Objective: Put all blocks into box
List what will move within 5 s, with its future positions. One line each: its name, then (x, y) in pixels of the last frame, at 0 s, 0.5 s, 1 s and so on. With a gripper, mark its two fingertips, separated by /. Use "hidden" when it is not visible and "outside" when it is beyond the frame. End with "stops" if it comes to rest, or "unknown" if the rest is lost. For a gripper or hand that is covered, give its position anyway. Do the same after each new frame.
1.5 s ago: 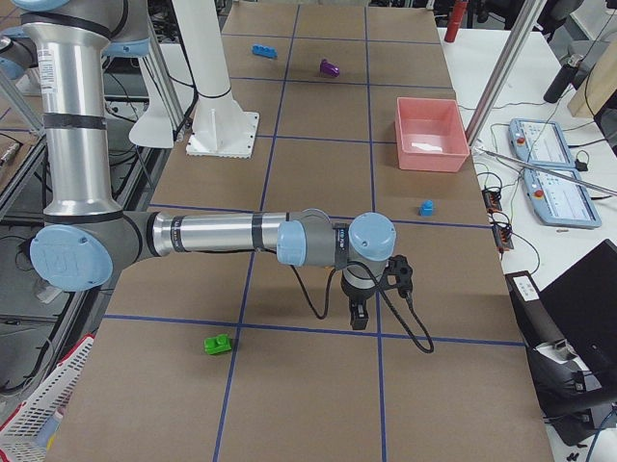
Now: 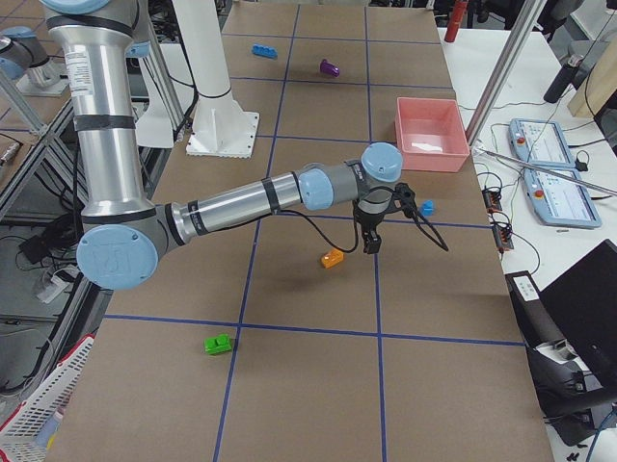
orange block: (332, 258) (332, 258) (332, 258) (331, 258) (331, 259) (331, 260) (340, 240) (354, 211) (368, 182) (383, 155) (393, 139)
robot's left gripper: outside outside outside outside outside outside outside outside/(353, 3) (340, 23)/(336, 30) (334, 43)/(330, 52) (335, 58)/(330, 67)
robot's right gripper: (358, 222)/(367, 250) (340, 218)/(352, 238) (331, 231)/(345, 250) (328, 241)/(344, 261) (332, 242)/(346, 261) (331, 250)/(339, 260) (338, 246)/(343, 255) (351, 218)/(355, 228) (373, 175)/(375, 184) (388, 145)/(389, 154) (397, 131)/(398, 139)

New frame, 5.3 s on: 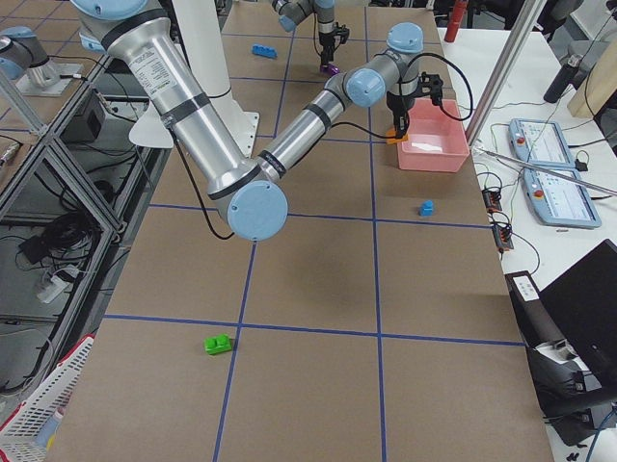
orange block: (395, 136) (404, 130) (412, 124) (419, 124) (424, 128) (427, 135) (427, 145) hidden hidden hidden hidden
purple block: (329, 67) (327, 67) (326, 66) (329, 63) (336, 59) (346, 56) (363, 58) (391, 72) (420, 87) (436, 102) (430, 119)
robot's left gripper: (332, 61)/(327, 71) (328, 67)/(324, 73) (324, 67)/(322, 70) (328, 59)/(326, 61) (333, 55)/(332, 58) (345, 54)/(344, 57) (366, 58)/(367, 59) (408, 74)/(412, 76) (434, 92)/(438, 94) (428, 108)/(432, 110) (425, 109)/(432, 114)
robot's right gripper: (398, 129)/(399, 138) (398, 129)/(399, 137) (404, 121)/(405, 129) (432, 111)/(434, 118) (435, 120)/(438, 127) (429, 126)/(431, 133) (443, 105)/(447, 123) (443, 137)/(451, 155) (432, 185)/(441, 205) (429, 193)/(437, 212) (432, 192)/(439, 209)

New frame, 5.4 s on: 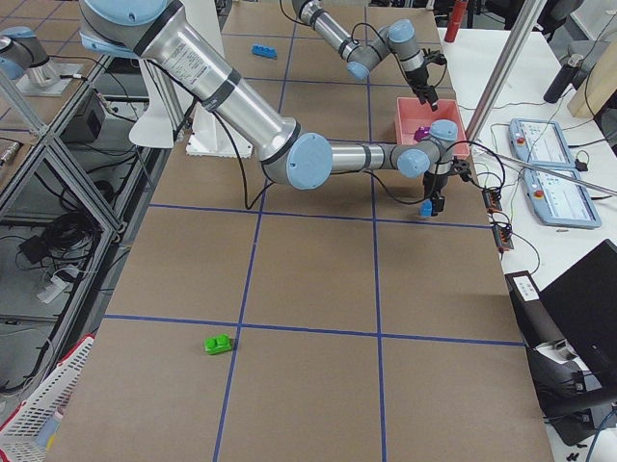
small blue block: (426, 208) (430, 200) (433, 191) (441, 151) (438, 135) (421, 140) (411, 149) stops
robot's left gripper: (425, 104)/(435, 110) (429, 88)/(441, 94) (419, 51)/(428, 58) (376, 33)/(377, 43) (357, 22)/(355, 33) (336, 28)/(332, 40) (313, 31)/(308, 43) (294, 28)/(289, 39) (283, 40)/(278, 50) (280, 43)/(274, 53) (277, 44)/(270, 55)
robot's right gripper: (427, 198)/(434, 215) (428, 206)/(431, 214) (434, 190)/(436, 197) (442, 150)/(445, 158) (443, 125)/(446, 131) (437, 110)/(441, 120) (432, 81)/(433, 99) (404, 107)/(405, 125) (379, 139)/(382, 157) (375, 147)/(378, 166) (375, 148)/(378, 167)

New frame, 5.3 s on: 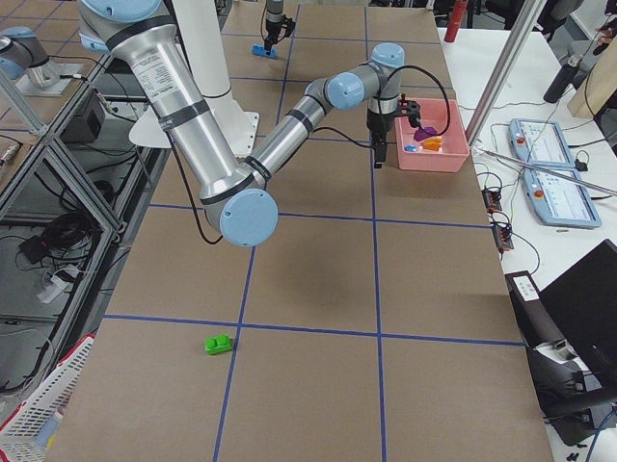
long blue block: (264, 51) (264, 51) (264, 51) (263, 51) (260, 50) (257, 48) (269, 57) (293, 64) (319, 67) (335, 69) (344, 69)
robot's left gripper: (275, 45)/(269, 55) (274, 45)/(268, 55) (273, 46)/(266, 56) (270, 51)/(267, 55) (268, 47)/(265, 50) (262, 50)/(260, 52) (274, 59)/(272, 60) (301, 64)/(301, 65) (327, 67)/(327, 67) (341, 67)/(342, 67) (352, 66)/(354, 65)
robot's right gripper: (375, 149)/(378, 167) (375, 150)/(378, 168) (374, 151)/(377, 169) (374, 150)/(377, 168) (374, 151)/(378, 170) (371, 162)/(376, 181) (354, 200)/(360, 220) (323, 249)/(330, 273) (284, 287)/(290, 314) (261, 306)/(266, 335) (247, 309)/(253, 338)

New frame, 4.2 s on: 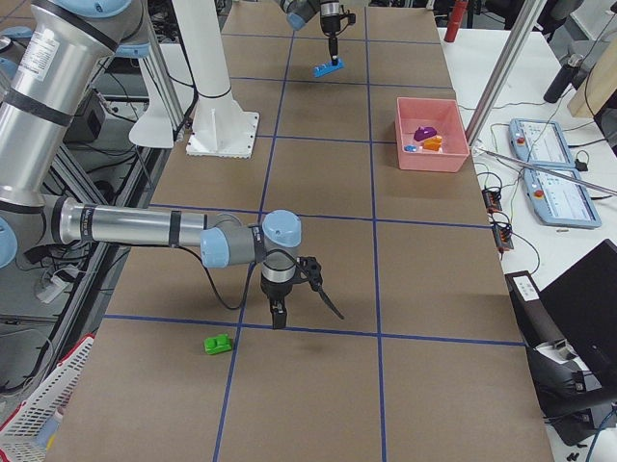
long blue block: (329, 68) (338, 69) (348, 69) (355, 70) (359, 71) (375, 75) (403, 84) (433, 94) hidden hidden hidden
green block: (218, 344) (218, 344) (218, 344) (218, 344) (218, 344) (220, 337) (228, 326) (240, 313) (292, 261) (345, 208) (397, 156)
robot's left gripper: (334, 66)/(334, 66) (345, 66)/(346, 66) (355, 66)/(357, 65) (361, 68)/(362, 67) (365, 68)/(366, 68) (379, 72)/(381, 71) (409, 80)/(414, 77) (432, 89)/(438, 87) (421, 104)/(433, 100) (416, 93)/(433, 90) (421, 48)/(435, 49)
robot's right gripper: (273, 297)/(279, 325) (255, 308)/(260, 337) (242, 310)/(248, 339) (231, 320)/(236, 349) (224, 325)/(228, 350) (226, 329)/(228, 340) (232, 320)/(234, 331) (246, 306)/(248, 318) (305, 282)/(308, 293) (362, 238)/(367, 248) (405, 150)/(409, 158)

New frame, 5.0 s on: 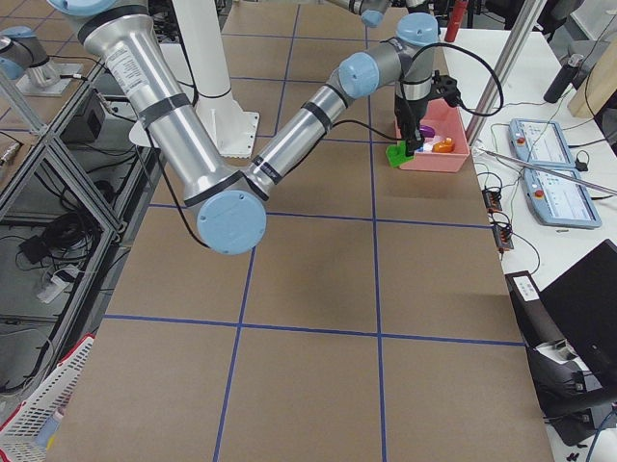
green block: (399, 154) (413, 120) (418, 112) (416, 121) (412, 132) (410, 141) stops
robot's left gripper: (421, 47)/(435, 47) (420, 24)/(430, 28) (419, 22)/(428, 26) (412, 21)/(421, 25) (402, 7)/(406, 14) outside outside outside outside outside outside
robot's right gripper: (405, 147)/(409, 155) (420, 109)/(423, 116) (424, 106)/(426, 112) (426, 98)/(430, 114) (427, 110)/(436, 127) (408, 182)/(421, 203) (399, 235)/(413, 258) (383, 267)/(394, 294) (366, 276)/(370, 310) (351, 286)/(350, 322) (333, 292)/(331, 328)

